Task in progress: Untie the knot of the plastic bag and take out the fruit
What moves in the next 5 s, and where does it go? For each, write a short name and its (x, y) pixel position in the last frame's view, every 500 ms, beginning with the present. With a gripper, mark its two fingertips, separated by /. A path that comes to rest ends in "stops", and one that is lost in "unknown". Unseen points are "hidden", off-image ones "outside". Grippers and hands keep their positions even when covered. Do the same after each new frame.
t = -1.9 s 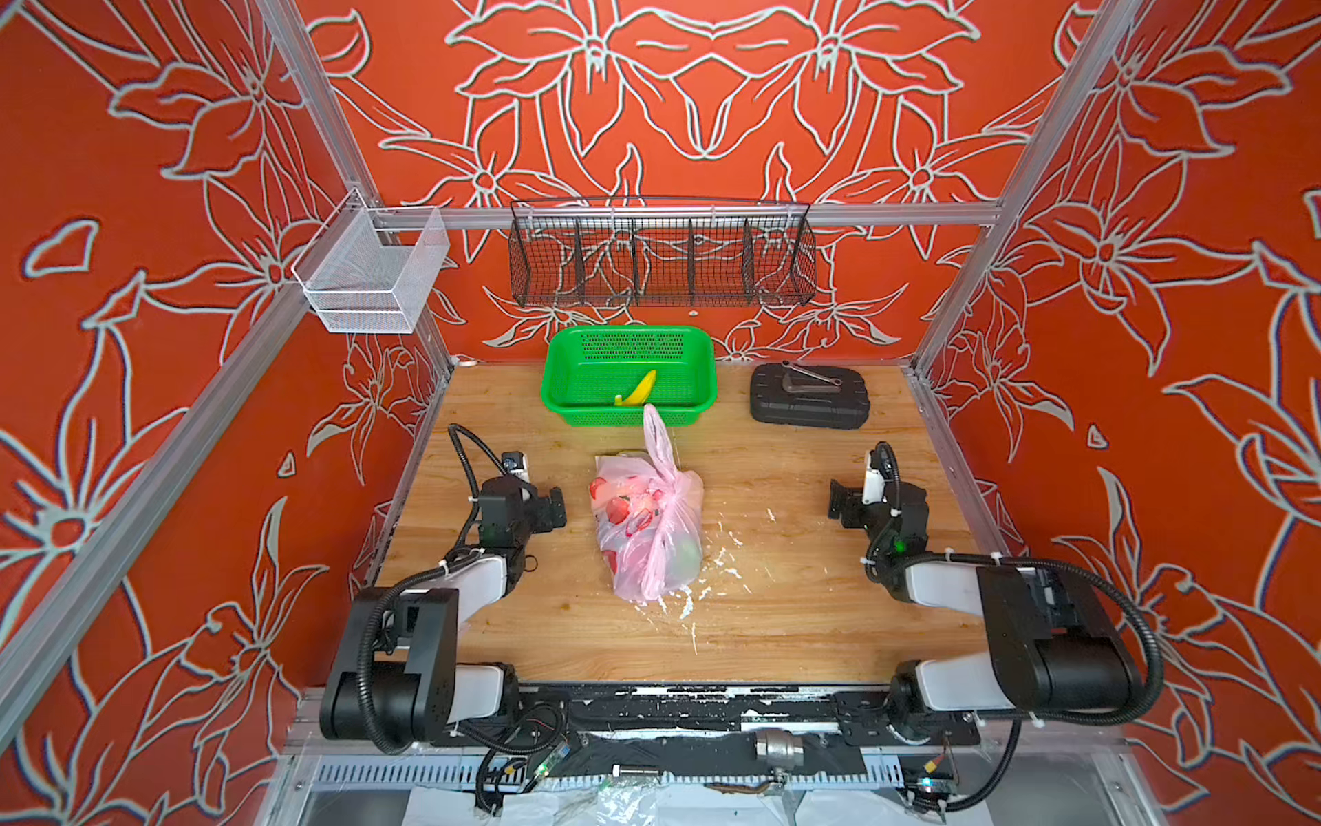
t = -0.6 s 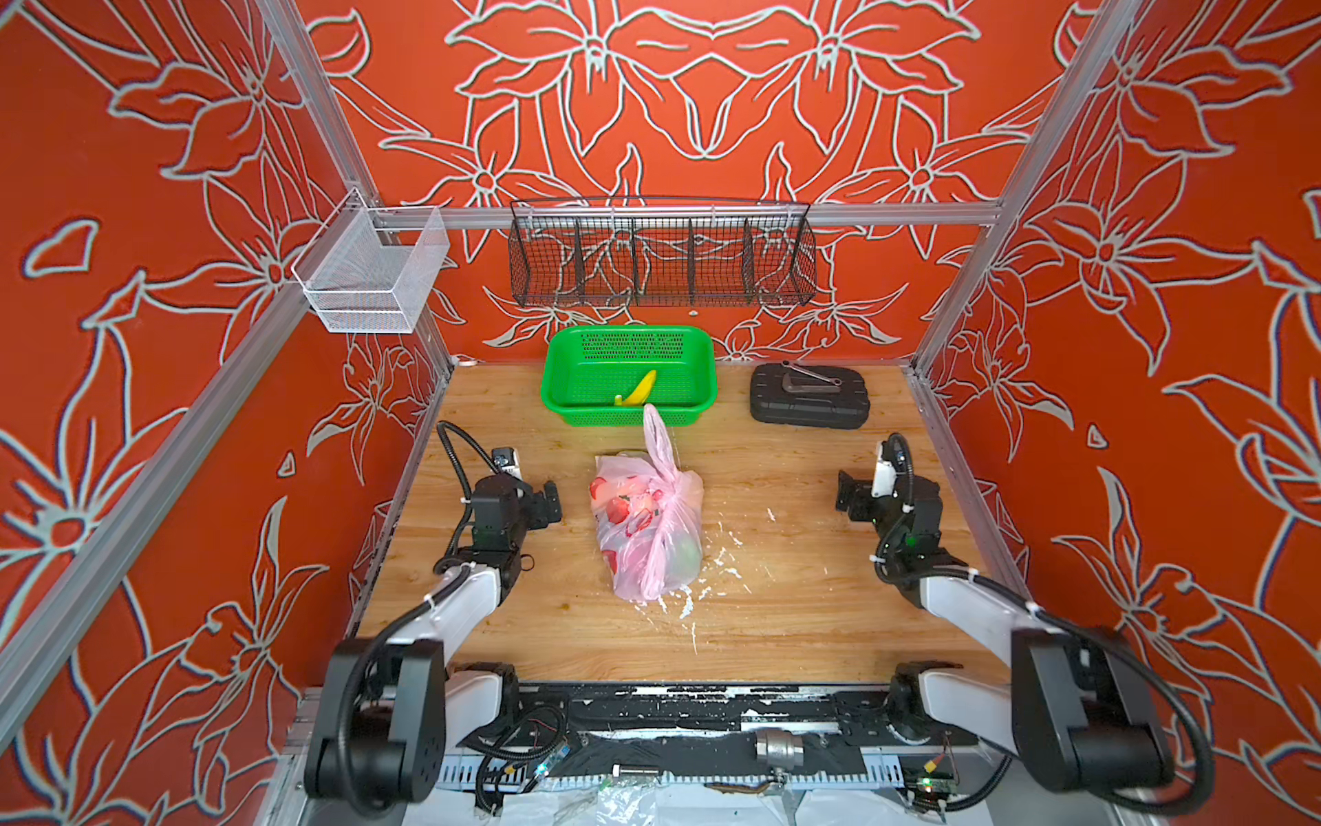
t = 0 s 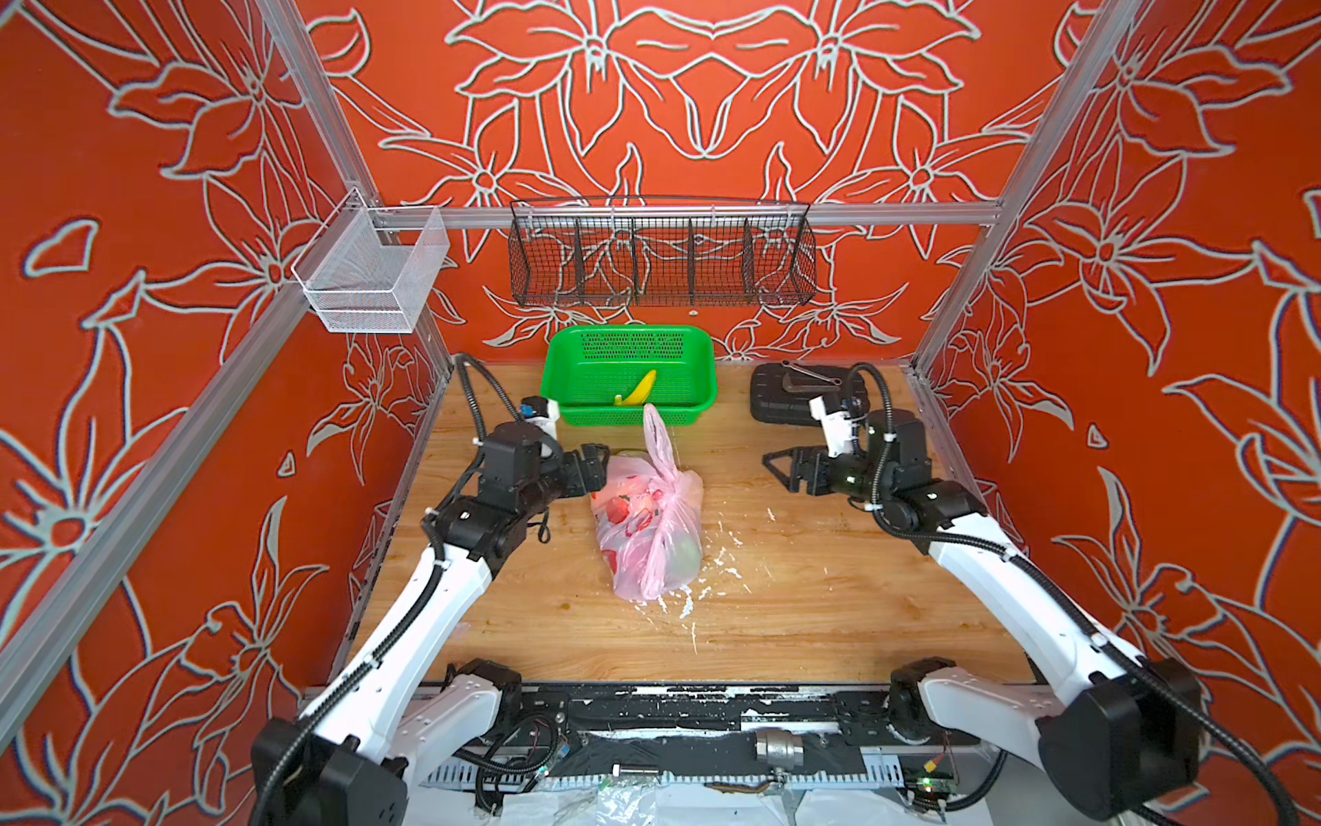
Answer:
robot's left gripper: (562, 457)/(607, 451) (629, 476)/(670, 479) (641, 487)/(664, 488) (653, 489)/(654, 489) (639, 492)/(640, 492) (621, 490)/(622, 490) (626, 490)/(627, 490) (627, 491)/(628, 490) (612, 488)/(614, 488) (594, 486)/(608, 485) (639, 450)/(663, 468)
robot's right gripper: (765, 459)/(796, 457) (692, 498)/(719, 496) (669, 517)/(691, 517) (676, 513)/(676, 513) (693, 514)/(693, 514) (718, 518)/(720, 518) (687, 498)/(710, 487) (671, 513)/(682, 505) (691, 506)/(692, 505) (723, 498)/(723, 497) (720, 497)/(721, 496)

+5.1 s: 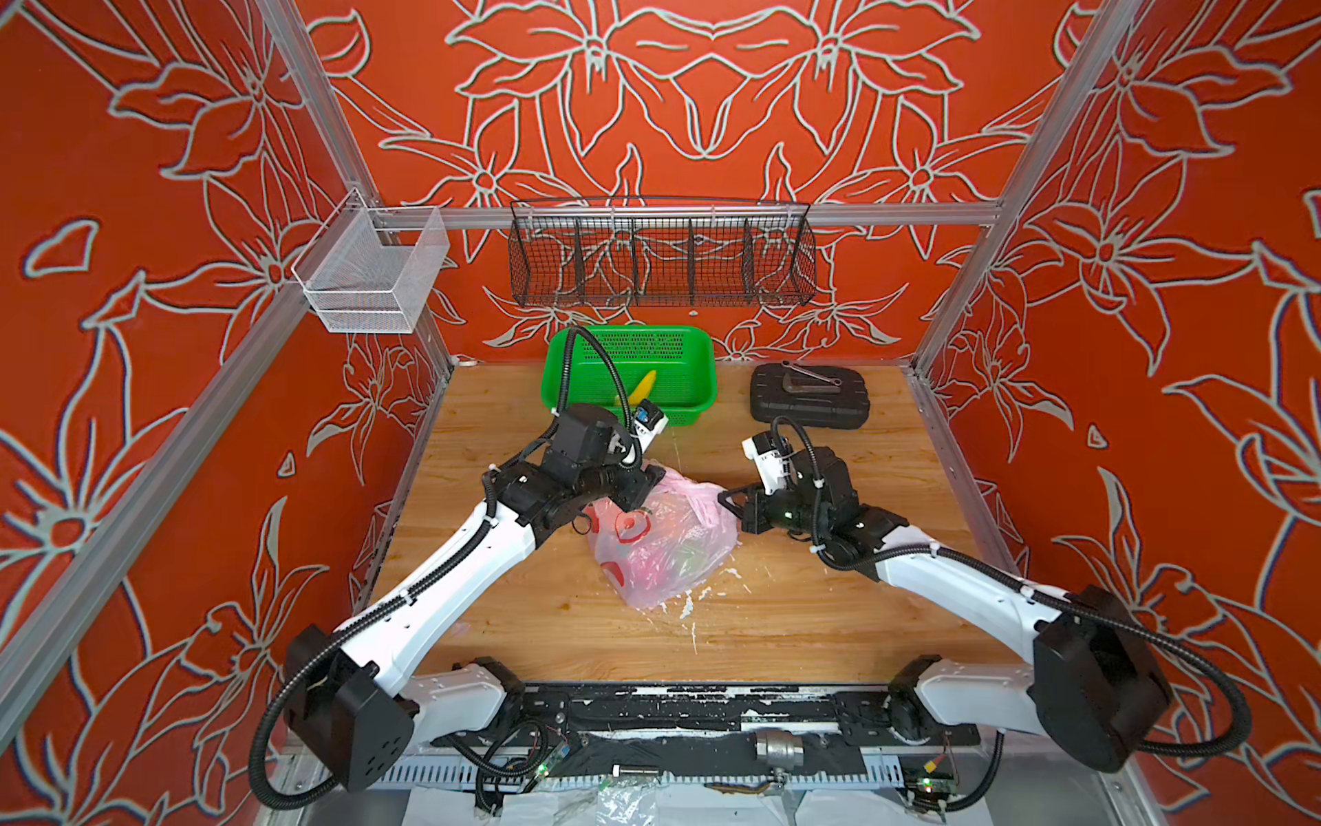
robot's left gripper: (640, 454)/(664, 474) (629, 466)/(647, 485) (626, 447)/(627, 448) (614, 424)/(615, 424) (598, 429)/(623, 425) (602, 490)/(623, 475) (616, 515)/(652, 490) (607, 511)/(645, 484) (616, 502)/(640, 485) (621, 516)/(622, 515) (604, 542)/(605, 542)
robot's right gripper: (719, 498)/(720, 497) (718, 501)/(718, 501) (720, 501)/(721, 500) (699, 559)/(705, 551) (702, 544)/(725, 515) (711, 440)/(738, 438) (675, 482)/(690, 486) (663, 508)/(664, 508) (655, 522)/(655, 522) (665, 504)/(666, 503) (646, 514)/(680, 488)

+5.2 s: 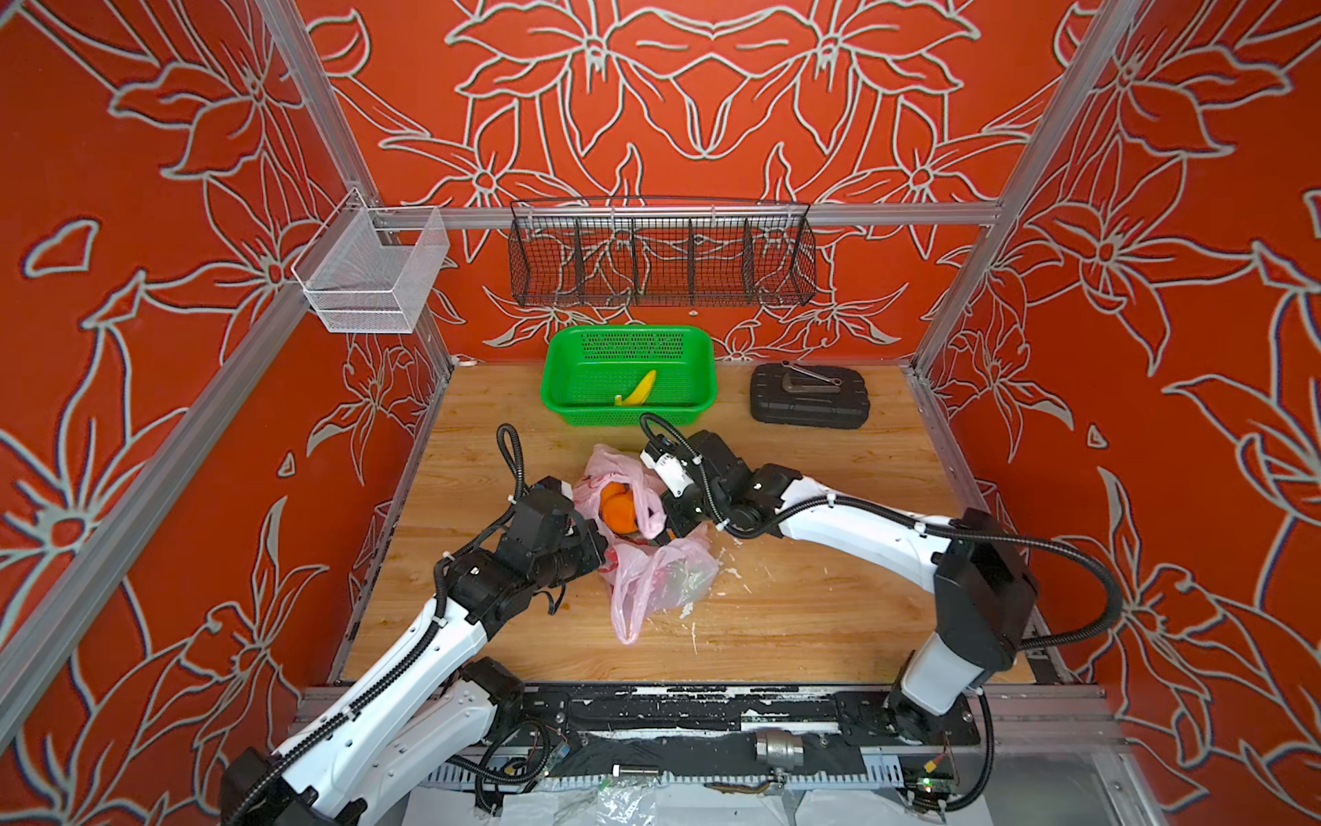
robot's left gripper: (605, 542)/(606, 542) (586, 540)/(587, 540) (558, 553)/(559, 552) (559, 500)/(600, 502) (662, 455)/(695, 503) (672, 464)/(697, 515) (613, 422)/(657, 452) (589, 427)/(616, 436) (582, 426)/(628, 434) (578, 445)/(632, 450) (559, 508)/(611, 499)
robot's right gripper: (638, 522)/(674, 494) (685, 488)/(686, 488) (733, 451)/(734, 450) (718, 450)/(745, 444) (746, 477)/(776, 469) (747, 486)/(778, 477) (699, 516)/(730, 503) (707, 552)/(730, 540) (710, 582)/(735, 561) (676, 524)/(701, 502) (649, 567)/(666, 550)

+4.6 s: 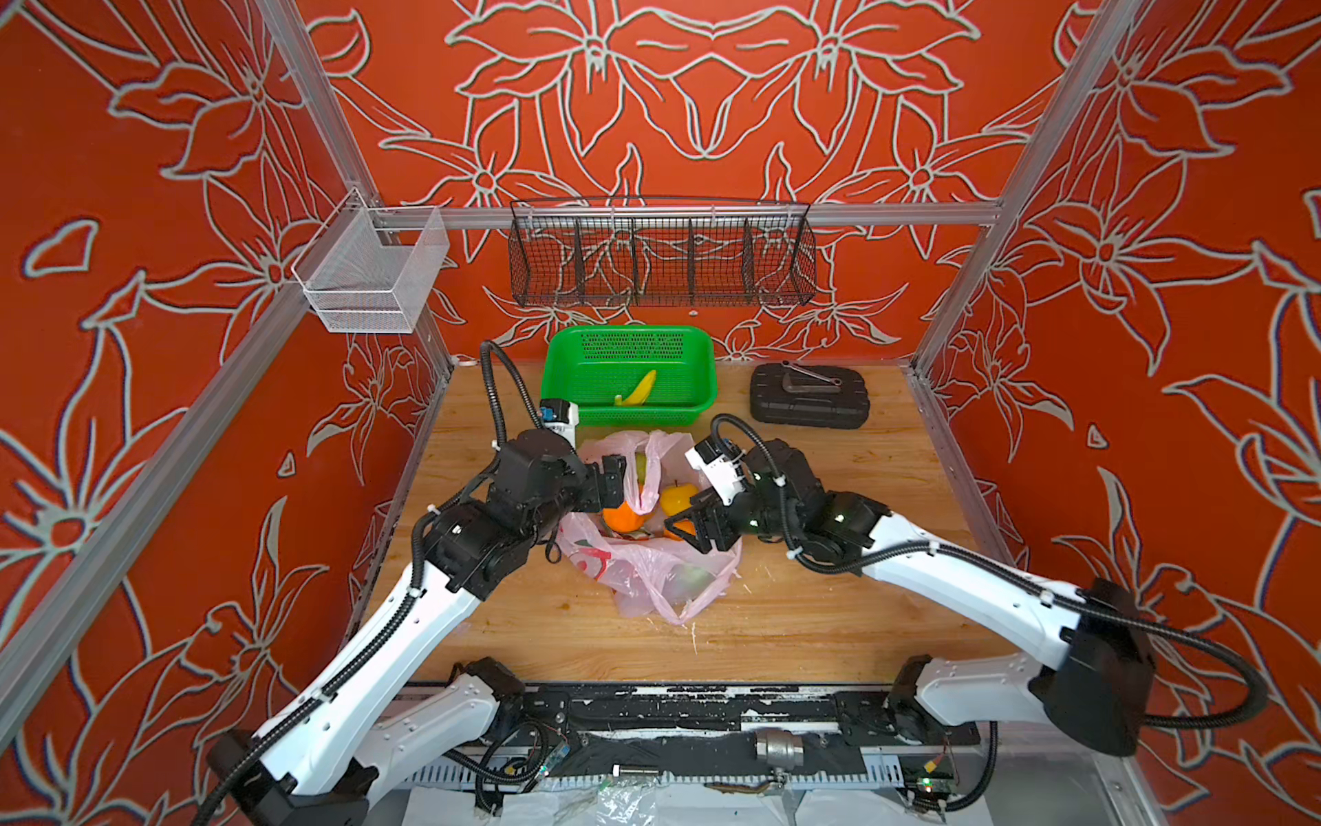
pink plastic bag: (648, 529) (646, 536) (646, 550) stops
orange fruit: (621, 516) (623, 518) (623, 513) (623, 516) (623, 518) (625, 517) (625, 515) (627, 514) (629, 521) (636, 533) (649, 542)
orange fruit: (683, 531) hidden hidden hidden hidden (675, 555) stops
robot's left gripper: (569, 460)/(624, 460) (560, 509)/(611, 500) (564, 515)/(615, 506) (562, 535)/(612, 525) (562, 535)/(612, 525) (559, 538)/(609, 528) (563, 540)/(606, 532) (559, 537)/(608, 529) (578, 474)/(631, 472) (593, 476)/(627, 473) (590, 494)/(622, 490)
robot's right gripper: (666, 525)/(690, 503) (649, 573)/(658, 563) (641, 649)/(644, 643) (643, 639)/(657, 618) (626, 560)/(653, 540) (620, 522)/(659, 510) (609, 516)/(641, 509) (614, 518)/(633, 513) (624, 518)/(642, 511) (633, 533)/(648, 525) (659, 531)/(672, 518)

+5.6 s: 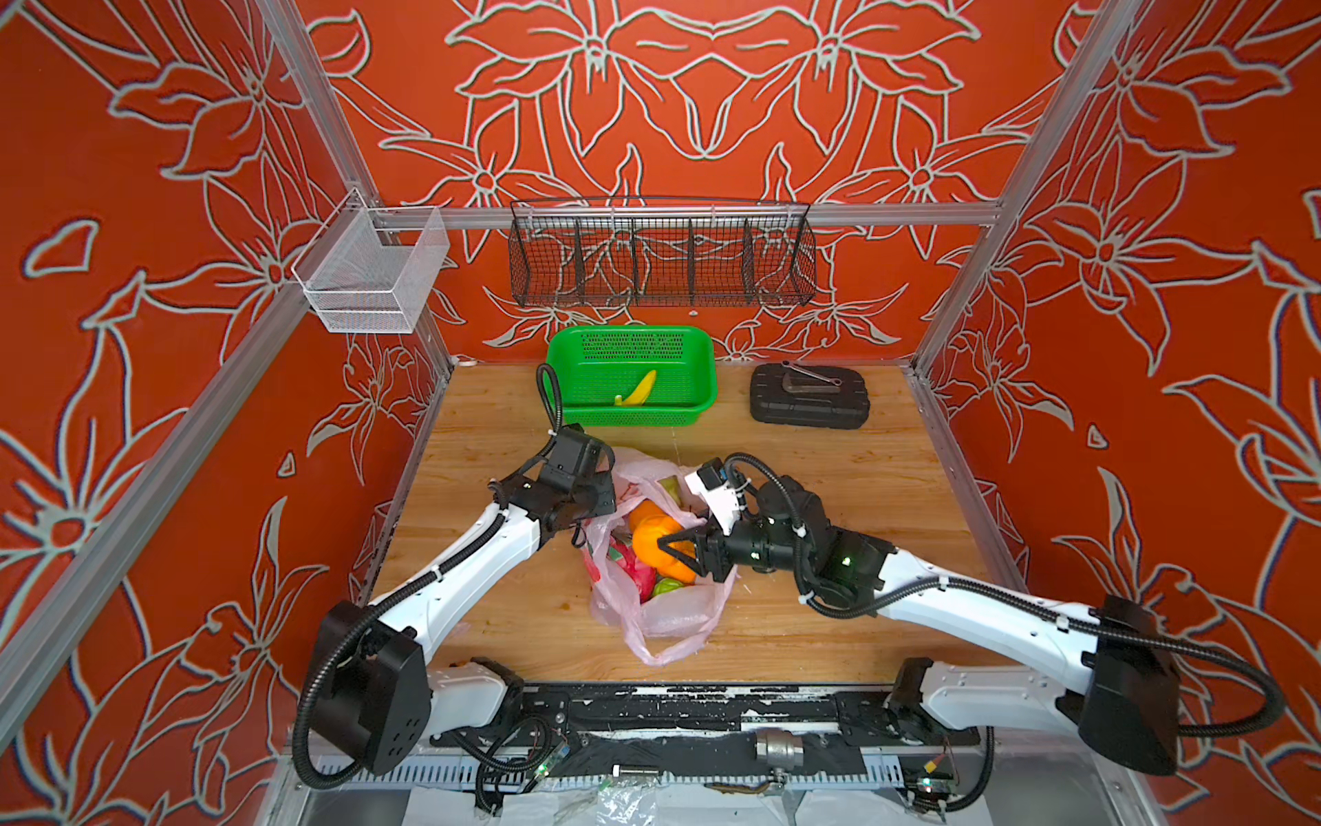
orange fruit: (656, 543) (685, 569) (696, 576) (700, 572) (706, 567) (708, 487) (695, 419) (678, 387) (661, 376) (662, 391) (668, 398)
robot's left gripper: (598, 493)/(599, 493) (581, 470)/(586, 469) (654, 470)/(688, 505) (677, 490)/(678, 491) (625, 450)/(626, 450) (611, 489)/(617, 490) (591, 508)/(626, 515) (582, 478)/(632, 490) (582, 484)/(631, 497) stops
robot's right gripper: (659, 542)/(670, 528) (691, 577)/(705, 563) (697, 573)/(711, 559) (698, 571)/(713, 557) (706, 572)/(722, 559) (708, 491)/(725, 484) (697, 398)/(716, 397) (680, 375)/(696, 380) (658, 367)/(675, 372) (653, 384)/(681, 388) (661, 382)/(694, 384)

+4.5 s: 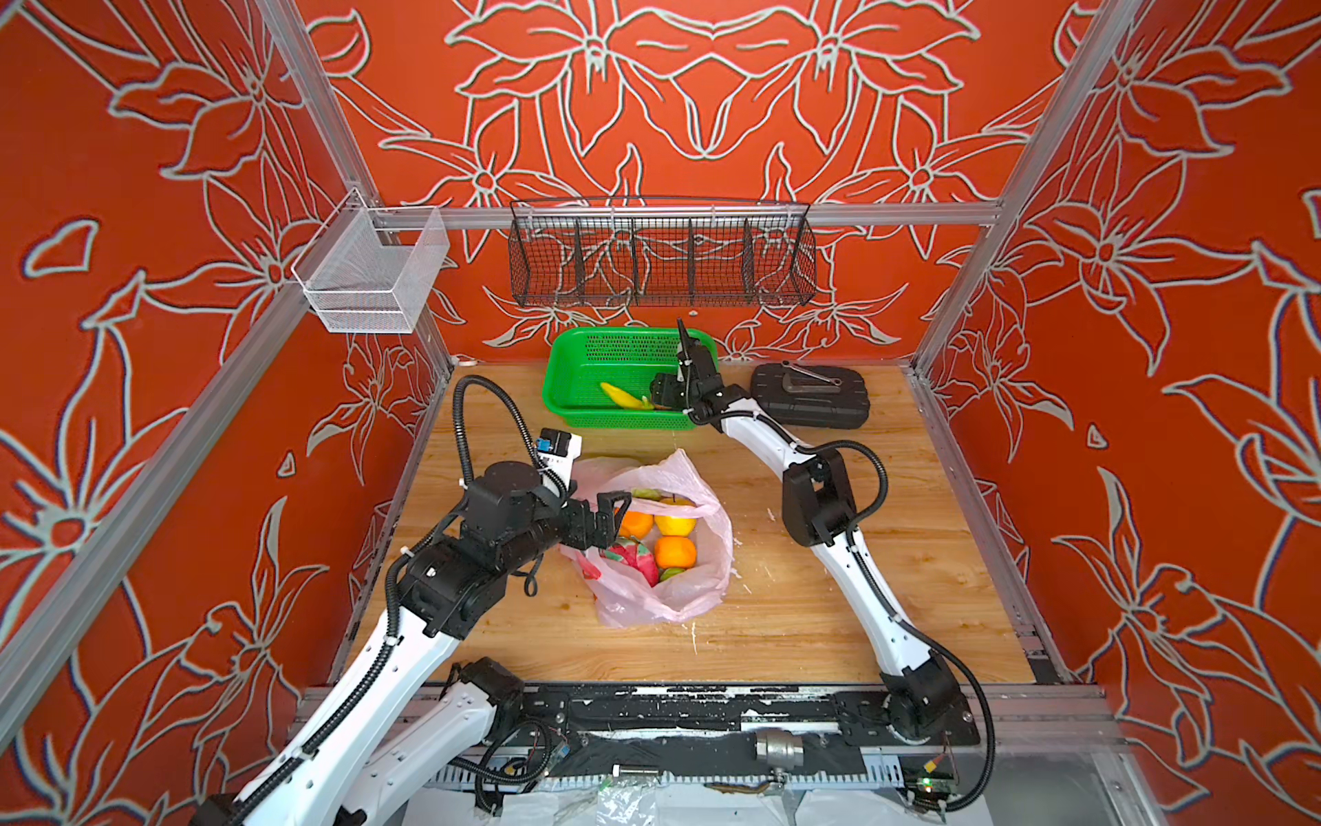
orange fruit: (675, 551) (675, 551) (675, 551) (675, 551) (675, 552) (673, 553) (671, 552) (671, 551) (679, 557) (689, 521) (718, 451)
robot's left gripper: (580, 485)/(630, 498) (580, 490)/(630, 499) (607, 505)/(655, 521) (634, 560)/(675, 577) (635, 610)/(671, 622) (620, 621)/(661, 630) (596, 584)/(638, 592) (598, 581)/(643, 591) (593, 564)/(641, 576) (615, 523)/(662, 539) (674, 448)/(710, 509)
robot's right gripper: (653, 384)/(682, 388) (662, 380)/(695, 382) (713, 389)/(746, 385) (724, 509)/(751, 491) (683, 574)/(711, 555) (657, 575)/(685, 557) (657, 547)/(693, 533) (653, 552)/(683, 543) (671, 559)/(696, 550) (678, 541)/(698, 530) (717, 434)/(732, 432)

